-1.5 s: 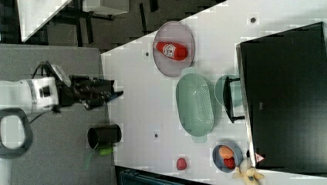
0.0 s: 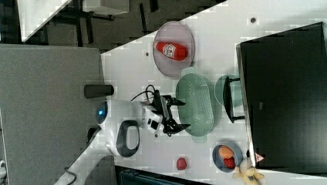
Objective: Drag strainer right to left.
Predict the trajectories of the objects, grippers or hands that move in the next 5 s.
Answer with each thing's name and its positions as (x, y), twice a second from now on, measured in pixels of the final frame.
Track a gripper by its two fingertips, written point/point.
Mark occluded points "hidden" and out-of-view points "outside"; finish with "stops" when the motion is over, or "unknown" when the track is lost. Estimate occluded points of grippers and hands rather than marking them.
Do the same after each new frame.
green oval strainer: (195, 105) (193, 105) (192, 105) (189, 106) (179, 109) (169, 111) (158, 113) (147, 113) (141, 114) (137, 115) (132, 116)
robot gripper: (185, 104)/(191, 125) (187, 102)/(191, 123) (188, 100)/(191, 120) (188, 99)/(190, 119) (178, 104)/(180, 123) (165, 106)/(167, 124) (153, 106)/(153, 124) (146, 105)/(148, 123) (141, 108)/(144, 125) (137, 112)/(139, 129) (133, 116)/(135, 132)

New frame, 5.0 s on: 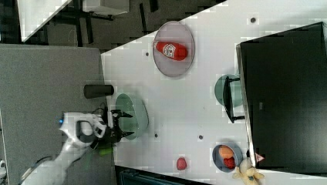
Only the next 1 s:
robot gripper: (132, 116)/(134, 132) (117, 98)/(121, 118) (108, 87)/(113, 109)

